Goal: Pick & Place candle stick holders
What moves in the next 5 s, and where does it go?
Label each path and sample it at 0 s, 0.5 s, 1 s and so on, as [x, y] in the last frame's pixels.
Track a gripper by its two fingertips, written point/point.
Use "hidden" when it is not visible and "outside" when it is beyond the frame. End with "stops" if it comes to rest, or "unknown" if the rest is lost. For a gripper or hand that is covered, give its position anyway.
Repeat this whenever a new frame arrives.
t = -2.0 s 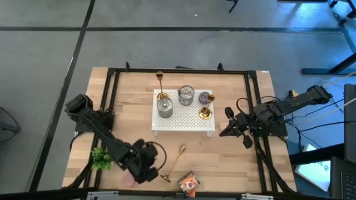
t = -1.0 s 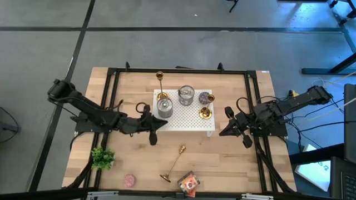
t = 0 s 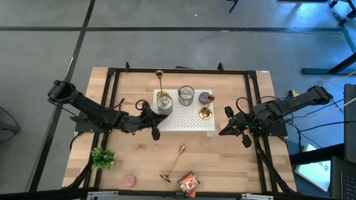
robot's left gripper: [168, 116]/[168, 116] [162, 151]/[162, 151] [155, 172]/[155, 172] [146, 180]/[146, 180] [135, 183]/[135, 183] [130, 180]/[133, 185] [125, 177]/[131, 186] [125, 176]/[133, 186] [126, 176]/[133, 186] [128, 175]/[135, 185] [131, 172]/[138, 183]

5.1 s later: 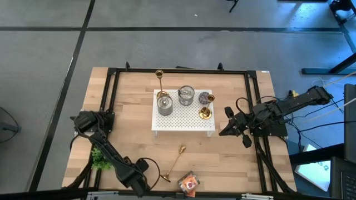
robot's left gripper: [131, 172]/[138, 182] [131, 174]/[137, 185] [131, 175]/[137, 185] [143, 167]/[147, 178] [157, 143]/[164, 153] [162, 134]/[170, 144] [164, 127]/[171, 137] [150, 129]/[158, 138] [156, 121]/[164, 130] stops

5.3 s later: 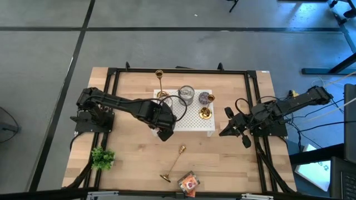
robot's left gripper: [156, 121]/[164, 129] [156, 121]/[164, 129] [155, 121]/[164, 129] [155, 120]/[164, 129] [153, 120]/[161, 130] [151, 123]/[159, 133] [150, 125]/[156, 132] [153, 125]/[155, 127] [156, 124]/[158, 127] [158, 148]/[159, 150] [175, 177]/[175, 180]

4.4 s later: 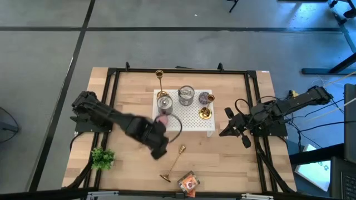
robot's left gripper: [155, 141]/[156, 143] [173, 176]/[173, 179] [176, 182]/[176, 185] [177, 186]/[176, 189] [183, 175]/[183, 178] [175, 167]/[176, 170] [174, 165]/[175, 171] [173, 160]/[175, 166] [173, 161]/[175, 166] [173, 162]/[175, 167] [170, 165]/[172, 170]
robot's right gripper: [219, 136]/[219, 135] [219, 134]/[219, 134] [212, 136]/[212, 135] [215, 162]/[214, 162] [222, 174]/[222, 173] [219, 168]/[219, 168] [217, 165]/[217, 165] stops

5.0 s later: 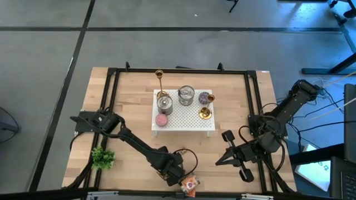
gold candlestick holder: [173, 165] [175, 165] [177, 161] [181, 149] [184, 131] [186, 121] [187, 118] [187, 115] stops
robot's left gripper: [170, 165]/[172, 170] [169, 167]/[169, 168] [178, 168]/[178, 169] [185, 145]/[185, 145] [188, 121]/[188, 122] [189, 116]/[189, 117] [189, 113]/[189, 113] [189, 110]/[189, 110] [189, 109]/[189, 110] [188, 110]/[189, 111] [187, 111]/[191, 113]

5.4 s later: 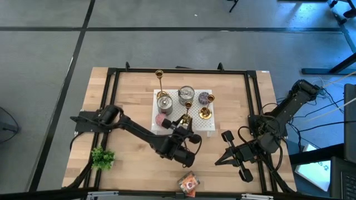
robot's left gripper: [185, 114]/[192, 118] [184, 121]/[191, 125] [183, 131]/[189, 136] [187, 145]/[187, 145] [162, 140]/[162, 140] [151, 137]/[151, 137] [151, 133]/[151, 133] stops
robot's right gripper: [216, 165]/[215, 164] [216, 165]/[215, 164] [216, 165]/[215, 164] [215, 165]/[215, 164] [203, 160]/[203, 159] [191, 161]/[191, 161] [192, 164]/[192, 164] [193, 166]/[193, 166] [192, 168]/[192, 168] [189, 142]/[189, 142] [185, 136]/[185, 136]

